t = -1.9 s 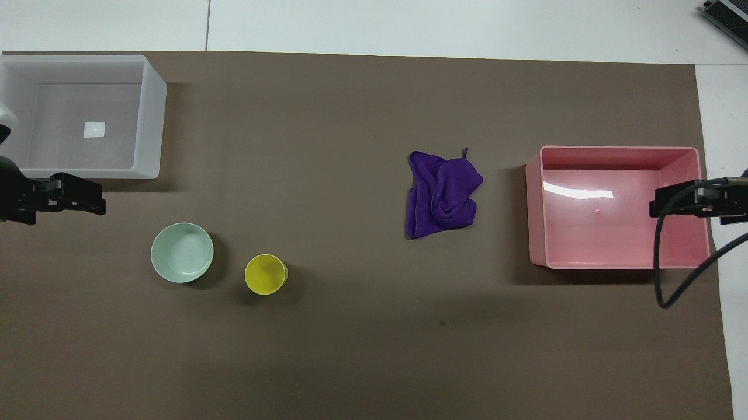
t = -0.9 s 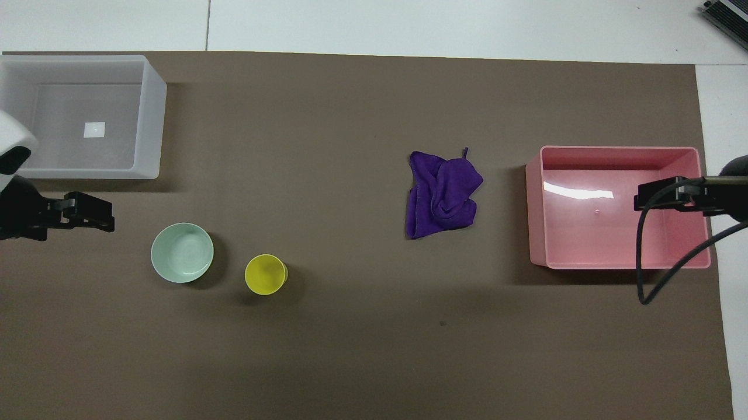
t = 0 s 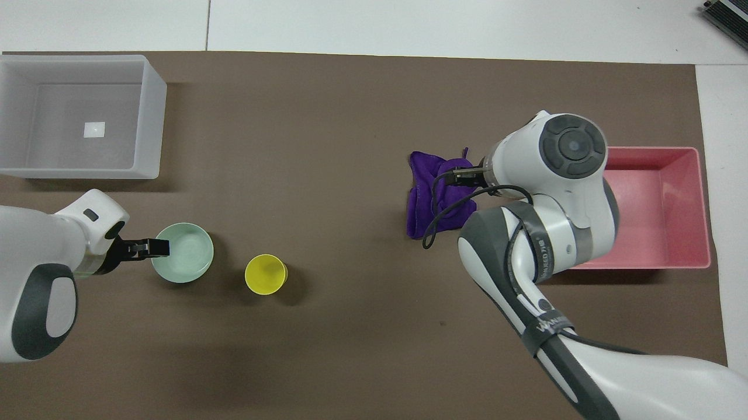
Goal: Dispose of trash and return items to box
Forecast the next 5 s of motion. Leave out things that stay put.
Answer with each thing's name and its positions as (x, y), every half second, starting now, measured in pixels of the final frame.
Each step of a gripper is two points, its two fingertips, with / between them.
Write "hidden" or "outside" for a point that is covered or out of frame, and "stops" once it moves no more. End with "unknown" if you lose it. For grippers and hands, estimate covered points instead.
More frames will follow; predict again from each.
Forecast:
mint green bowl: (182, 253) (182, 253) (189, 262) (161, 249) (100, 191) (69, 139) (88, 122) (110, 120) (107, 126) (108, 127) hidden
purple cloth: (443, 194) (443, 194) (441, 194) (454, 189) (532, 185) (600, 192) (614, 207) (600, 211) (595, 212) stops
robot's left gripper: (163, 250)/(117, 255) (178, 263)/(145, 266) (168, 266)/(164, 266) (143, 256)/(141, 256) (48, 203)/(46, 203) (45, 136)/(43, 137) (71, 134)/(70, 135) (91, 130)/(82, 132) (93, 120)/(52, 131) (85, 131)/(38, 144) (198, 188)/(150, 187)
robot's right gripper: (501, 182)/(456, 182) (470, 187)/(429, 188) (458, 195)/(434, 196) (458, 192)/(453, 192) (529, 184)/(523, 183) (633, 197)/(626, 196) (628, 211)/(622, 210) (617, 215)/(603, 214) (625, 208)/(580, 204) (630, 198)/(579, 193) (691, 198)/(628, 191)

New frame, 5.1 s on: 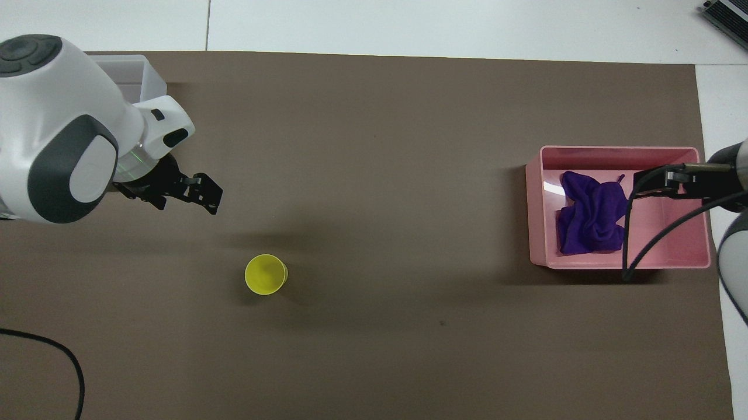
yellow cup: (265, 274) (265, 274) (265, 274) (266, 277) (229, 257) (155, 203) (82, 135) (91, 133) (105, 138) (103, 121) (102, 119)
robot's left gripper: (211, 205)/(163, 202) (261, 261)/(218, 254) (268, 284)/(232, 277) (252, 279)/(250, 279) (225, 259)/(224, 259) (119, 204)/(117, 205) (57, 137)/(56, 137) (72, 137)/(71, 137) (87, 142)/(85, 142) (91, 126)/(61, 133) (75, 141)/(24, 152)
robot's right gripper: (704, 201)/(639, 194) outside/(681, 200) (747, 211)/(675, 204) (742, 212)/(671, 207) (730, 216)/(662, 211) (729, 213)/(661, 209) (724, 214)/(656, 210) stops

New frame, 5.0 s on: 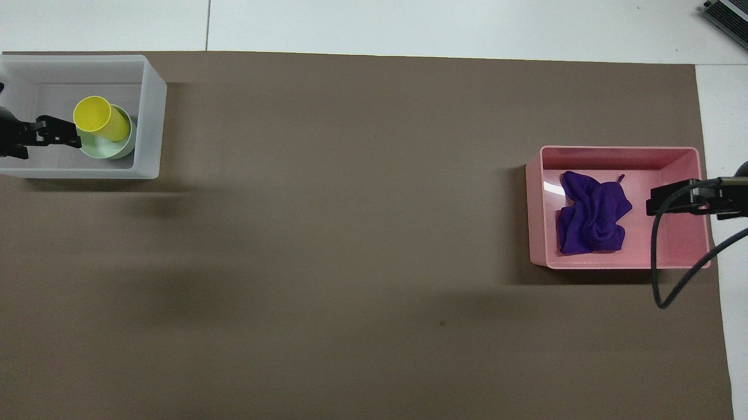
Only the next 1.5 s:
robot's left gripper: (72, 143)/(21, 153) (57, 175)/outside (82, 200)/(16, 207) (98, 195)/(32, 200)

